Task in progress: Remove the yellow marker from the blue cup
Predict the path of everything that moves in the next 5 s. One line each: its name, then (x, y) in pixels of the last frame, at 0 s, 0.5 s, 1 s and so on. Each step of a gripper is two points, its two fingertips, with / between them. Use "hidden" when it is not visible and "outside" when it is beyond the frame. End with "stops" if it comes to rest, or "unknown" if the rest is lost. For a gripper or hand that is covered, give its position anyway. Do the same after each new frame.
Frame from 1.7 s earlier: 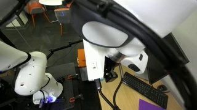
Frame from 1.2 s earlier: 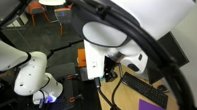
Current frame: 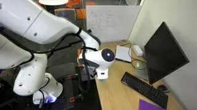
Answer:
gripper: (94, 75)/(100, 68) (96, 73)/(100, 70) (99, 73)/(103, 70) (101, 74)/(104, 71) (101, 74)/(104, 72) (102, 74)/(103, 73) (103, 73)/(103, 73) (104, 70)/(105, 70) (100, 73)/(104, 69) (100, 73)/(103, 71) (101, 73)/(103, 72)

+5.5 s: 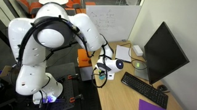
gripper: (101, 74)/(102, 72) (101, 73)/(102, 73) (103, 73)/(103, 72) (101, 74)/(104, 71) (100, 73)/(102, 70) (101, 72)/(101, 71) (102, 72)/(102, 71) (102, 73)/(104, 68) (102, 72)/(103, 69) stops

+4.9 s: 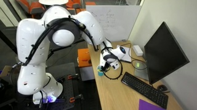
yellow marker: (101, 71) (101, 71) (101, 71) (100, 71) (101, 72) (102, 72) (103, 68) (107, 69) (114, 74) (121, 87) (125, 95)
gripper: (102, 71)/(102, 69) (102, 71)/(101, 69) (101, 72)/(100, 70) (100, 72)/(100, 70) (100, 72)/(100, 71) (101, 71)/(101, 70) (102, 69)/(102, 68) (103, 63)/(103, 61) (112, 72)/(112, 70) (119, 86)/(119, 84) (123, 94)/(124, 90)

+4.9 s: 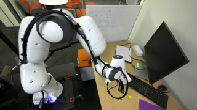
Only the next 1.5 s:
yellow marker: (126, 94) (123, 98) stops
gripper: (123, 92)/(123, 90) (117, 92)/(120, 86) (117, 85)/(119, 76) (115, 79)/(115, 71)

